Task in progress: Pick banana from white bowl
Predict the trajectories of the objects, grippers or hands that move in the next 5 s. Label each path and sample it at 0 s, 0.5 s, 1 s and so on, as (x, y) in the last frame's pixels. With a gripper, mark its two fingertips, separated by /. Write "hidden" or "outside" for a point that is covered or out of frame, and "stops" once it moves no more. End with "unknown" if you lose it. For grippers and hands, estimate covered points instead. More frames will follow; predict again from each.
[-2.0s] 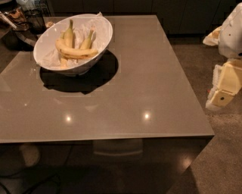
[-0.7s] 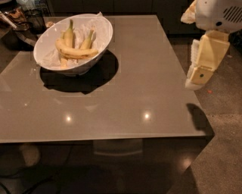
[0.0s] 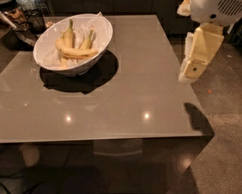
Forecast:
robot gripper: (186, 81)/(179, 12) (154, 61)/(150, 3) (135, 51)/(134, 0) (123, 45)/(124, 0) (96, 36)/(102, 0) (85, 32)/(93, 0) (73, 30)/(83, 0) (61, 32)/(73, 4) (56, 37)/(69, 11) (53, 42)/(66, 19) (54, 47)/(67, 27)

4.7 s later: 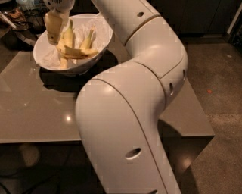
curved yellow banana: (73, 51) (73, 51) (73, 51) (73, 51) (73, 51) (73, 51) (73, 51) (72, 51) (70, 50) (64, 43) (61, 42)
robot gripper: (53, 44)/(66, 22) (55, 49)/(67, 29) (58, 53)/(70, 35) (61, 57)/(72, 39) (64, 59)/(75, 42) (63, 63)/(74, 45) (63, 63)/(73, 47) (63, 60)/(70, 49) (62, 58)/(68, 49) (59, 52)/(65, 42) (56, 52)/(62, 41)

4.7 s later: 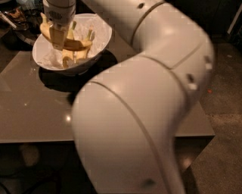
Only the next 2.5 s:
curved yellow banana: (62, 41) (60, 43) (58, 45) (56, 50) (57, 59) (57, 65)
robot gripper: (58, 49)/(64, 39) (56, 53)/(61, 42) (54, 56)/(59, 45) (52, 62)/(58, 50) (51, 72)/(57, 59) (50, 78)/(56, 65)

